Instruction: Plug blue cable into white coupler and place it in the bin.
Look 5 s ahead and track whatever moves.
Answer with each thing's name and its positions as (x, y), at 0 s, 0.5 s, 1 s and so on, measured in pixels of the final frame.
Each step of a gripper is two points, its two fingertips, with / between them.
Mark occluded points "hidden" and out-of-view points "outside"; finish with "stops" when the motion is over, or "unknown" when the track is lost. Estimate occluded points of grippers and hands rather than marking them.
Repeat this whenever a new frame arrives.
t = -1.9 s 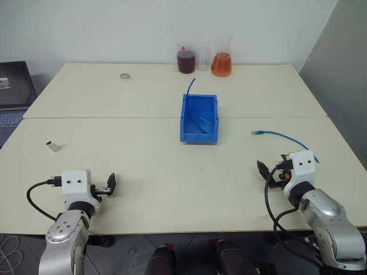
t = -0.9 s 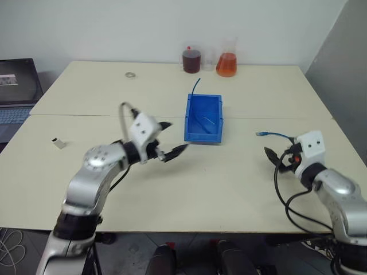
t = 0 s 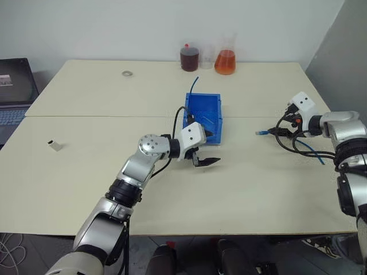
blue ethernet cable: (290, 139) (290, 139) (290, 139) (288, 141) (280, 140) (259, 170) (214, 173) (190, 176) (180, 177) stops
left gripper: (221, 159)/(213, 134) (216, 165)/(207, 141) (216, 165)/(205, 142) (216, 165)/(205, 141) (212, 166)/(201, 142) (185, 191)/(172, 169) (158, 201)/(138, 186) (147, 201)/(124, 193) (147, 201)/(123, 194) (97, 181)/(66, 178) (70, 159)/(37, 157)
right gripper: (267, 131)/(283, 116) (274, 140)/(290, 129) (280, 143)/(296, 135) (286, 143)/(293, 139) (283, 144)/(285, 142) (259, 171)/(262, 168) (217, 173)/(219, 171) (193, 177)/(195, 174) (183, 180)/(186, 172) (191, 172)/(196, 153) (196, 159)/(200, 131)

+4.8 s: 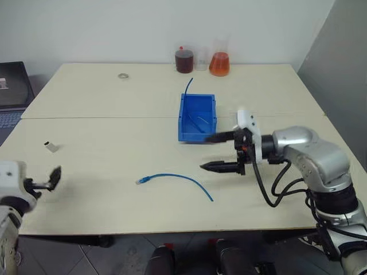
blue ethernet cable: (177, 178) (177, 178) (177, 178) (177, 176) (178, 174) (204, 125) (253, 65) (270, 88) (268, 97) (264, 100) (261, 100)
left gripper: (60, 166)/(23, 165) (119, 169)/(96, 159) (147, 183)/(136, 163) (151, 186)/(146, 168) (149, 182)/(146, 172) (169, 147)/(167, 142) (205, 110)/(203, 107) (211, 130)/(208, 127) (214, 133)/(212, 129) (212, 136)/(208, 131) (199, 144)/(192, 135)
right gripper: (200, 166)/(204, 140) (195, 154)/(199, 127) (198, 154)/(202, 127) (201, 154)/(208, 128) (205, 152)/(214, 128) (206, 148)/(217, 129) (207, 137)/(215, 124) (208, 127)/(211, 119) (205, 128)/(206, 123) stops

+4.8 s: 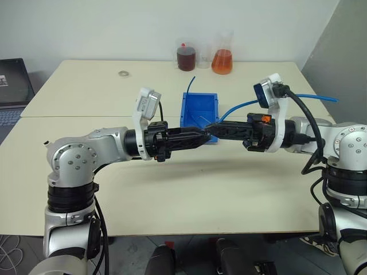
blue ethernet cable: (262, 101) (258, 99) (252, 99) (246, 98) (248, 98) (250, 98) (253, 99) (254, 99) (255, 99) (257, 99) (244, 124)
white coupler: (54, 146) (54, 146) (54, 146) (54, 146) hidden hidden hidden hidden (106, 129) (178, 175) (185, 172)
left gripper: (212, 137)/(205, 131) (171, 156)/(159, 146) (104, 174)/(73, 173) (78, 154)/(46, 162) (72, 148)/(47, 154) (66, 145)/(50, 149) (61, 142)/(53, 144) (82, 137)/(75, 136) (108, 132)/(102, 126) (181, 179)/(179, 170) (188, 176)/(187, 167)
right gripper: (204, 129)/(205, 127) (202, 127)/(203, 125) (198, 129)/(199, 127) (193, 131)/(194, 128) (194, 131)/(195, 128) (196, 130)/(197, 127) (198, 129)/(199, 127) (199, 129)/(200, 126) (199, 128)/(200, 126) (201, 131)/(202, 128) (194, 157)/(196, 152)

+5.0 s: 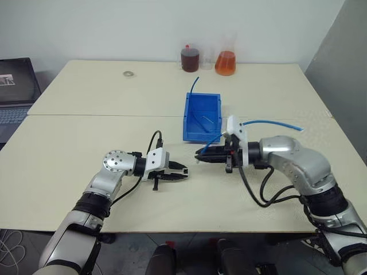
blue ethernet cable: (244, 124) (232, 131) (224, 137) (217, 142) (215, 142) (214, 140) (215, 139) (213, 140) (212, 142) (204, 146) (205, 143)
white coupler: (185, 172) (185, 175) (184, 178) (183, 181) (183, 181) (183, 181) (183, 180) (182, 180) (183, 183) (178, 184) (179, 183)
left gripper: (188, 176)/(187, 167) (188, 178)/(186, 169) (187, 181)/(185, 172) (186, 183)/(184, 174) (186, 183)/(184, 174) (186, 183)/(183, 174) (186, 183)/(183, 174) (185, 183)/(183, 174) (185, 184)/(183, 175) (181, 185)/(179, 176) (181, 190)/(178, 171)
right gripper: (194, 157)/(196, 152) (187, 164)/(188, 159) (182, 170)/(184, 165) (179, 176)/(181, 171) (178, 177)/(179, 171) (178, 175)/(179, 170) (179, 174)/(180, 169) (178, 175)/(179, 170) (178, 178)/(179, 172) (173, 180)/(174, 174) (174, 178)/(175, 172)

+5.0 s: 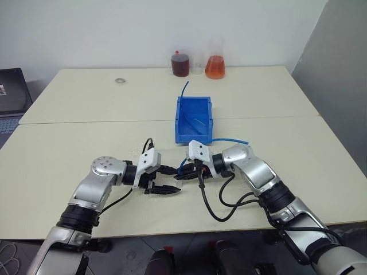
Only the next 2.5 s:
blue ethernet cable: (205, 143) (240, 79) (226, 89) (218, 103) (205, 102) (227, 125)
white coupler: (179, 183) (197, 120) (201, 120) (198, 131) (196, 130) (189, 130)
left gripper: (181, 190)/(178, 171) (185, 163)/(171, 143) (184, 144)/(163, 133) (179, 148)/(157, 137) (181, 146)/(159, 135) (177, 149)/(155, 139)
right gripper: (174, 178)/(175, 172) (195, 110)/(197, 107) (200, 112)/(201, 109) (192, 111)/(208, 101) (198, 84)/(217, 72) (247, 92)/(266, 87)

